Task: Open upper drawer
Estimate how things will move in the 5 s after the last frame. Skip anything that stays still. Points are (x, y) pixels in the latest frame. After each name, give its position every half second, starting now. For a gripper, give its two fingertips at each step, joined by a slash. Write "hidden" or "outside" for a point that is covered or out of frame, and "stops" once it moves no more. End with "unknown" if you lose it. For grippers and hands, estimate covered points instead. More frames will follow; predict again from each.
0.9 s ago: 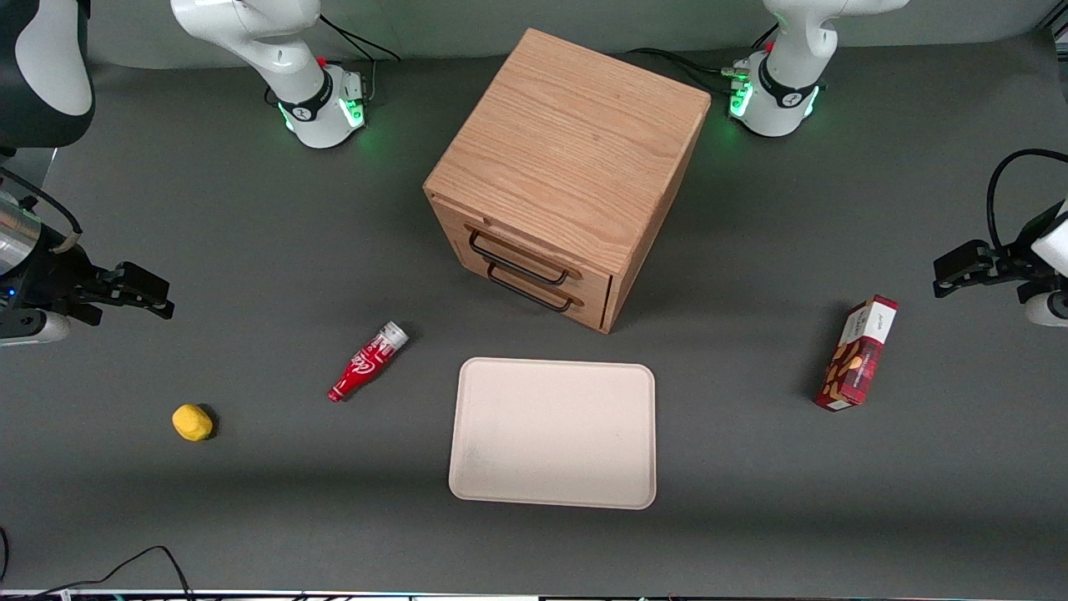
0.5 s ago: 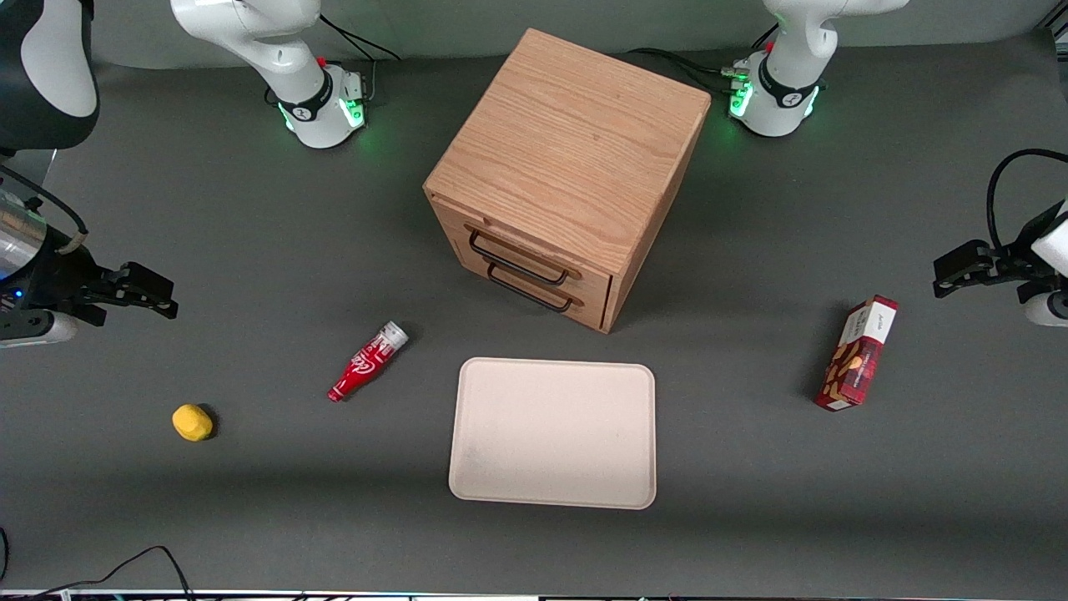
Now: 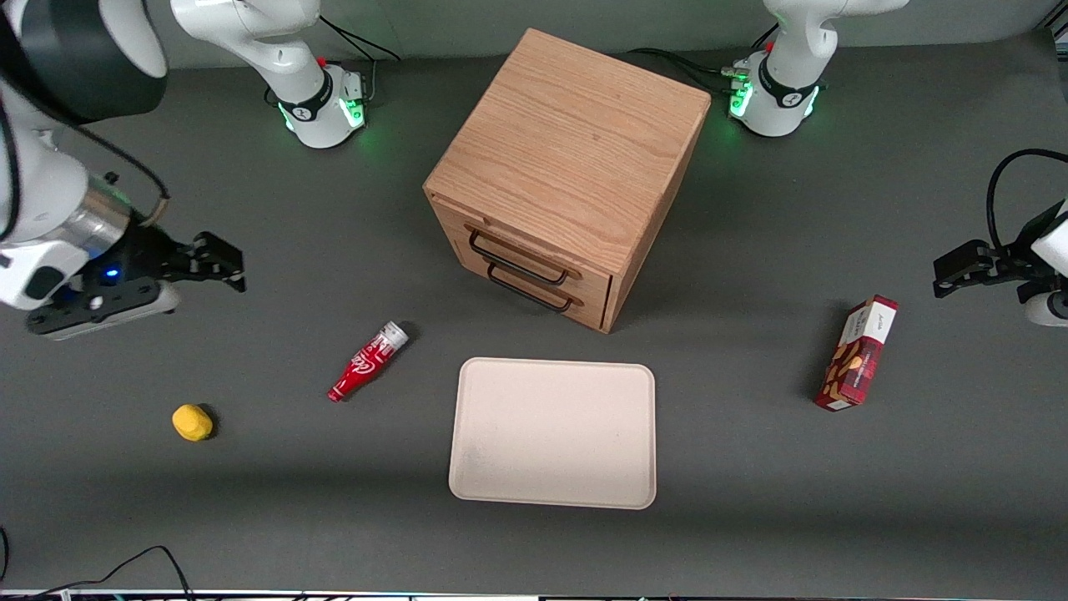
upper wooden drawer with black handle: (561, 184) (561, 184) (561, 184) (561, 184) (560, 186) (558, 188) (557, 190) (540, 221) (522, 251) (506, 280) (491, 307)
gripper: (176, 307)/(242, 287) (316, 292)/(369, 250) (414, 292)/(450, 243) (457, 298)/(488, 249) (487, 299)/(514, 251) (491, 304)/(516, 256) (487, 321)/(509, 273) (473, 354)/(495, 304) (444, 391)/(468, 341) (417, 426)/(447, 377) (386, 455)/(420, 407)

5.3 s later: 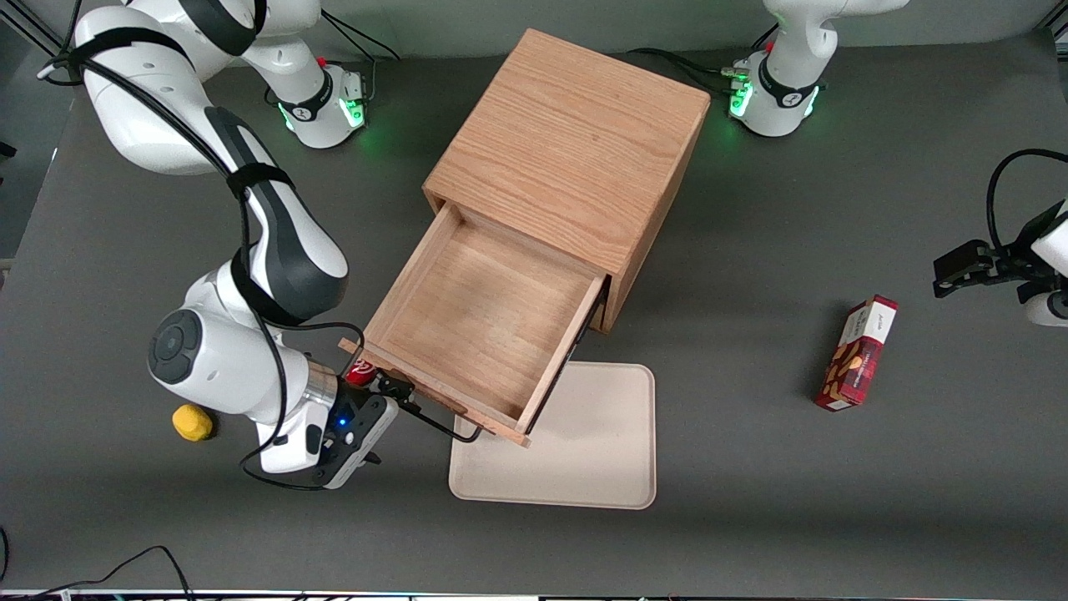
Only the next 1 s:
gripper: (379, 459)/(416, 411) (309, 430)/(362, 385) (159, 360)/(230, 340)

